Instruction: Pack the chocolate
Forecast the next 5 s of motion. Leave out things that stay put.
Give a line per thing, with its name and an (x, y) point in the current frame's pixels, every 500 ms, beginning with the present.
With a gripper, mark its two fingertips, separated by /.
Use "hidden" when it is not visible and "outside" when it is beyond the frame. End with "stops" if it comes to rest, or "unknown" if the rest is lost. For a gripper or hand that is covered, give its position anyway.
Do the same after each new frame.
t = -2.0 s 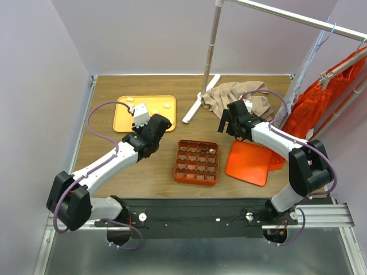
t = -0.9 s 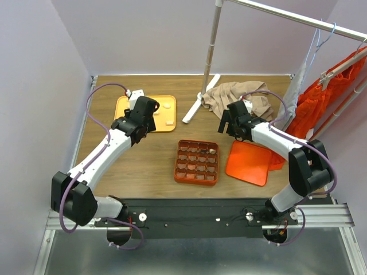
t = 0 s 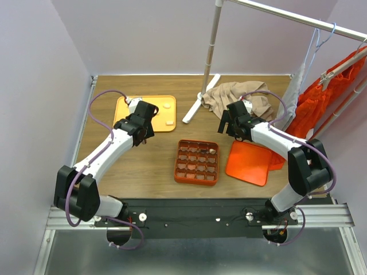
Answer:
metal tongs: (143, 125) (143, 129) (143, 128) (145, 124) (166, 130) (180, 141) (178, 147) (176, 152) stops
brown chocolate piece: hidden hidden hidden (150, 104) (178, 112) (196, 127) (195, 133) (191, 138) (192, 139) stops
robot's left gripper: (139, 135)/(147, 132) (140, 137)/(146, 136) (137, 137)/(142, 135) (139, 131)/(145, 130) (160, 136)/(164, 137) (171, 147)/(175, 150) (169, 154)/(174, 156) (167, 157)/(172, 159) stops
robot's right gripper: (222, 130)/(239, 134) (222, 131)/(239, 135) (222, 131)/(239, 135) (223, 130)/(240, 134) (223, 130)/(241, 134) (224, 129)/(242, 134) (225, 128)/(243, 133) (233, 124)/(251, 130) stops

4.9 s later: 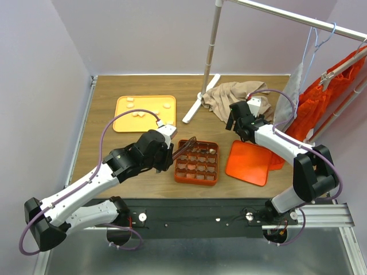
metal tongs: (176, 155) (176, 154) (174, 149) (173, 144) (158, 134) (151, 126) (153, 122) (155, 121) (155, 120) (155, 120) (160, 125)
brown chocolate piece: (193, 141) (193, 142) (193, 145) (193, 148) stops
robot's left gripper: (168, 159)/(172, 162) (168, 160)/(172, 162) (167, 159)/(174, 162) (165, 152)/(172, 154) (150, 144)/(157, 143) (147, 133)/(154, 132) (148, 129)/(156, 128) (149, 126)/(157, 126) (151, 126)/(157, 126) (150, 126)/(154, 125) (158, 131)/(163, 132)

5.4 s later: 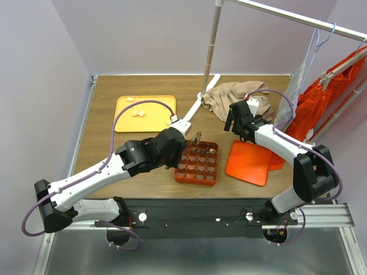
metal tongs: (184, 150) (174, 152) (174, 154) (173, 155) (174, 154) (174, 155) (173, 155) (172, 153) (157, 135) (158, 125) (151, 125)
white chocolate piece: (198, 136) (186, 137) (185, 140) (185, 140) (185, 140) (185, 141) (185, 143) (185, 148) stops
robot's left gripper: (176, 155)/(180, 157) (167, 158)/(172, 160) (167, 160)/(171, 162) (167, 159)/(172, 161) (167, 159)/(172, 161) (167, 160)/(172, 162) (166, 160)/(172, 162) (165, 159)/(171, 161) (147, 141)/(154, 140) (153, 131)/(159, 131) (144, 133)/(150, 132)

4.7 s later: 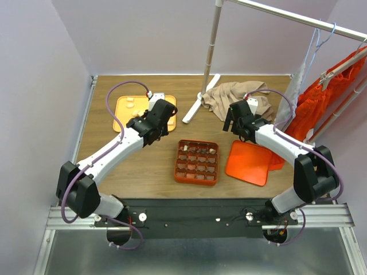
metal tongs: (161, 123) (146, 126) (146, 127) (145, 126) (145, 124) (144, 119) (143, 110) (162, 134) (171, 153) (172, 161) (174, 163)
square white chocolate piece: (141, 113) hidden hidden hidden hidden hidden (149, 90) (175, 116) (188, 139) (189, 148) (190, 150)
robot's left gripper: (155, 129)/(161, 128) (141, 134)/(147, 132) (141, 135)/(147, 133) (142, 131)/(149, 129) (141, 130)/(149, 128) (142, 127)/(148, 126) (138, 118)/(144, 118) (153, 138)/(159, 139) (162, 161)/(167, 164) (163, 167)/(168, 170) (165, 168)/(170, 170)

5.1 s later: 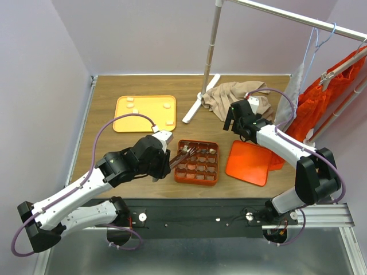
metal tongs: (174, 163) (175, 164) (175, 164) (176, 165) (175, 165) (171, 147) (135, 120) (135, 117) (135, 117) (135, 119) (135, 121)
robot's left gripper: (165, 168)/(170, 170) (165, 169)/(171, 171) (166, 169)/(171, 171) (166, 169)/(171, 172) (166, 169)/(171, 172) (164, 153)/(168, 155) (135, 128)/(139, 127) (134, 125)/(140, 124) (131, 125)/(140, 123) (132, 126)/(138, 125) (132, 127)/(137, 126)

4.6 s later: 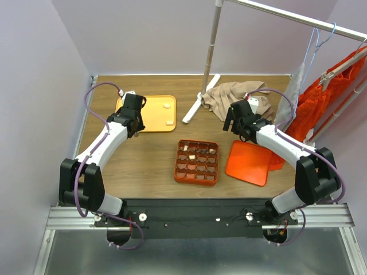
metal tongs: (135, 120) (135, 121) (135, 121) (133, 120) (131, 118) (146, 127) (167, 146) (172, 156) (170, 159) (169, 161) (169, 162)
oval white chocolate piece: hidden hidden hidden hidden hidden hidden (180, 133) (185, 144) (184, 147) (184, 149) (183, 151)
robot's left gripper: (132, 127)/(137, 126) (132, 127)/(137, 126) (130, 126)/(136, 125) (131, 126)/(137, 125) (129, 127)/(134, 126) (142, 132)/(147, 133) (160, 152)/(165, 153) (161, 162)/(166, 164) (160, 162)/(165, 164) (160, 166)/(165, 168) (161, 167)/(166, 169)

